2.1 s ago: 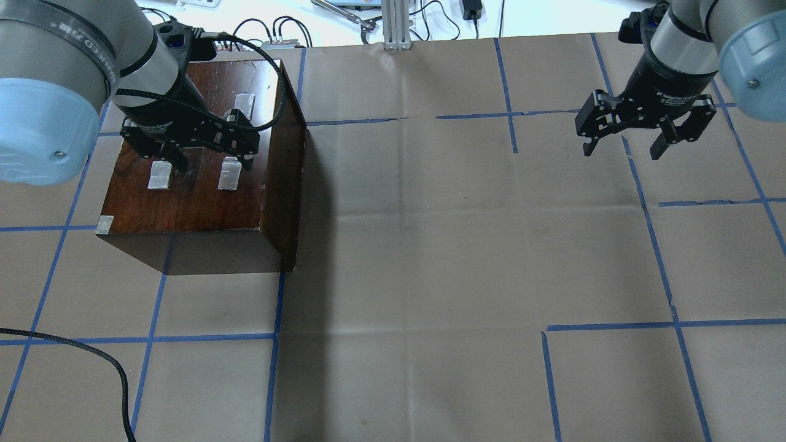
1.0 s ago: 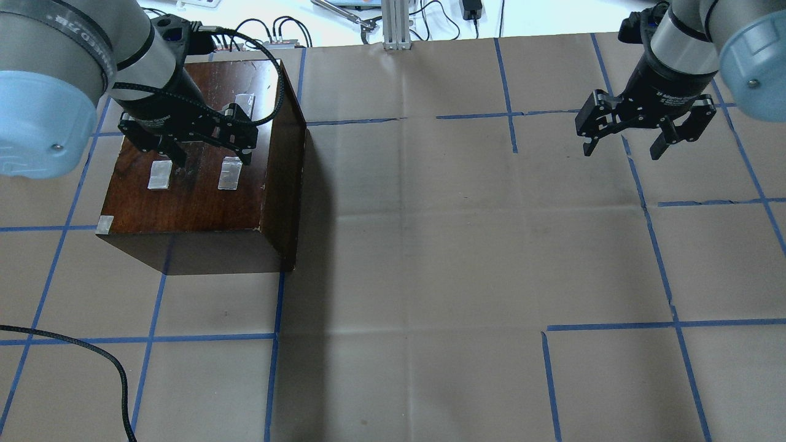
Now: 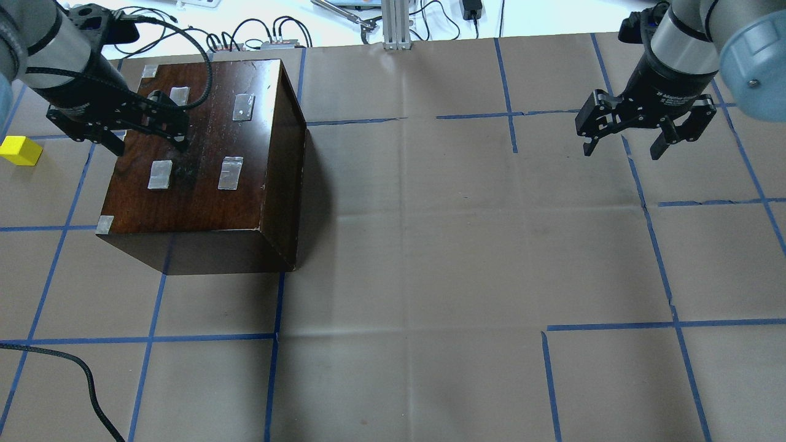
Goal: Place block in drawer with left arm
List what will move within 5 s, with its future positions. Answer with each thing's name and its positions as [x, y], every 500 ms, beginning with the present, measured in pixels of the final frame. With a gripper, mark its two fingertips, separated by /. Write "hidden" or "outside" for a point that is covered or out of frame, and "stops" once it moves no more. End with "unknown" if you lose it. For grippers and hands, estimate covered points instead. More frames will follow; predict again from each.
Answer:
robot's left gripper: [125, 151]/[184, 147] [65, 149]/[120, 143] [32, 155]/[79, 147] [29, 155]/[69, 145] [46, 157]/[81, 146] [65, 165]/[96, 153] [81, 171]/[111, 159] [91, 172]/[119, 161] [100, 173]/[128, 163] [100, 172]/[128, 162] [91, 172]/[119, 162]

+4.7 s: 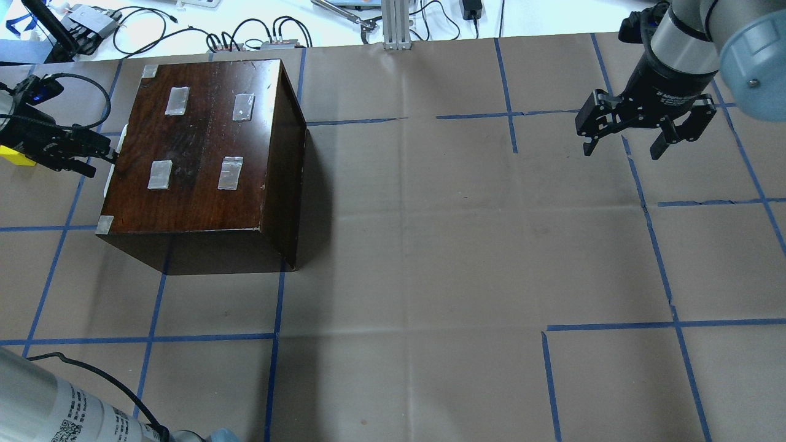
light wooden drawer: [168, 162] [159, 163] [145, 165] [134, 166] [126, 167] [112, 168] [105, 169] stops
robot's left gripper: [96, 172]/[124, 162] [87, 172]/[116, 162] [68, 172]/[98, 164] [54, 169]/[84, 160] [48, 173]/[79, 165] [31, 173]/[63, 166] [22, 176]/[55, 171] [6, 169]/[40, 165] outside/[13, 147] outside outside

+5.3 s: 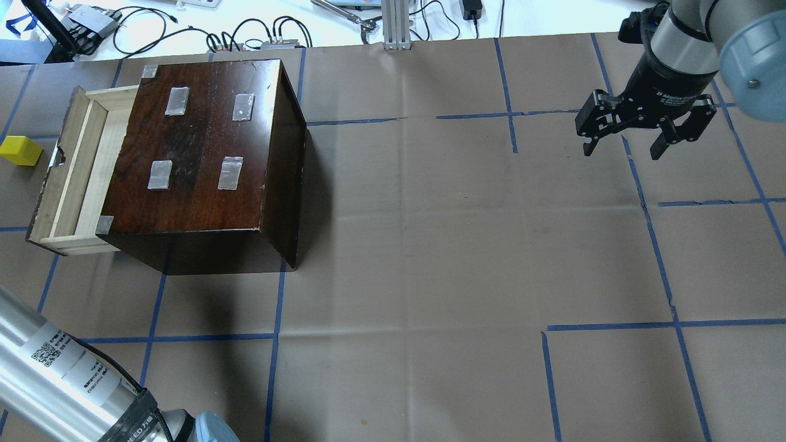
robot's left gripper: outside outside outside/[6, 138] outside/[23, 147] [1, 153]/[30, 151] [4, 149]/[22, 148] outside outside outside outside [6, 158]/[34, 155]

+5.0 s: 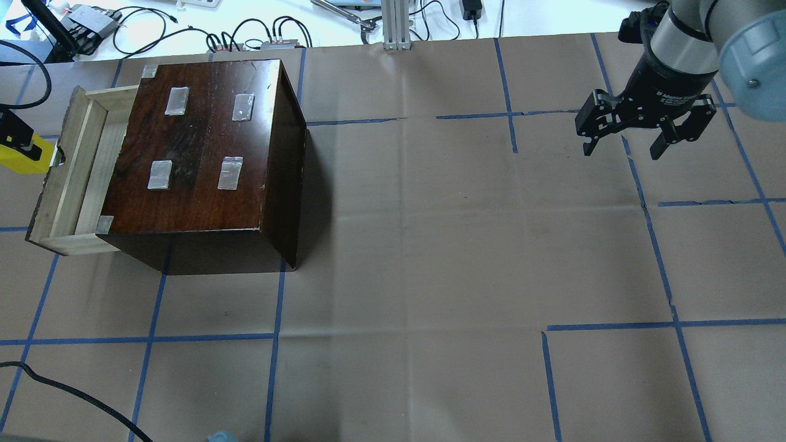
yellow block: [25, 153] [55, 158] [76, 166] [87, 171] [90, 180] [93, 193] stops
robot's left gripper: [7, 159]/[36, 156] [41, 163]/[71, 159] [66, 172]/[94, 168] [74, 176]/[101, 173] [70, 174]/[104, 169] [45, 158]/[95, 152] [25, 148]/[79, 141] [49, 140]/[108, 126] [114, 133]/[175, 116] [170, 146]/[233, 135] [187, 159]/[249, 154]

